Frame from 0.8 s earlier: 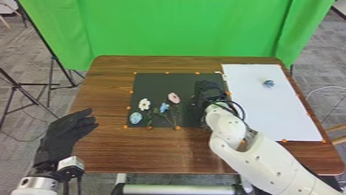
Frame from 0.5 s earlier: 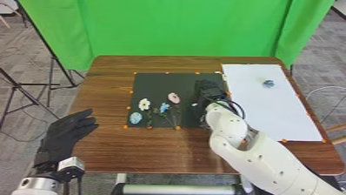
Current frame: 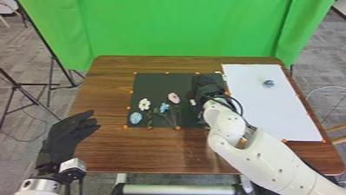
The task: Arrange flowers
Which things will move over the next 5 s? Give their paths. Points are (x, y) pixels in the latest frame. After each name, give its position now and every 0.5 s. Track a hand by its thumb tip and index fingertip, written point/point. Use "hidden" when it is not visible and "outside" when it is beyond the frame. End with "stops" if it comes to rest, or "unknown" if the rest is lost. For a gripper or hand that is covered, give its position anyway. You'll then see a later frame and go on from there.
dark blue flower head: (269, 83) (269, 83) hidden (269, 83) hidden hidden hidden hidden (221, 108) (214, 112) (212, 113)
right hand: (189, 96)/(194, 88) (190, 93)/(197, 86) (246, 82)/(250, 77) (265, 77)/(271, 74) (264, 84)/(268, 79) (265, 89)/(268, 84) (268, 93)/(270, 88) (252, 86)/(257, 84) (228, 103)/(232, 98) (211, 113)/(215, 107) (210, 115)/(214, 108)

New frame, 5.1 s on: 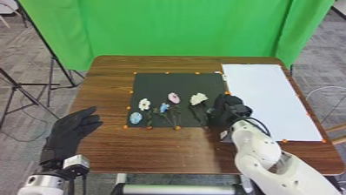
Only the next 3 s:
left hand: (103, 122)/(96, 107) (102, 125)/(95, 109) (90, 126)/(82, 112) (86, 116)/(77, 102) (88, 116)/(79, 102) (89, 116)/(80, 103) (91, 116)/(82, 103)
right hand: (210, 115)/(214, 108) (211, 113)/(216, 106) (250, 101)/(247, 83) (252, 107)/(255, 89) (257, 109)/(259, 90) (260, 111)/(262, 92) (260, 111)/(262, 92)

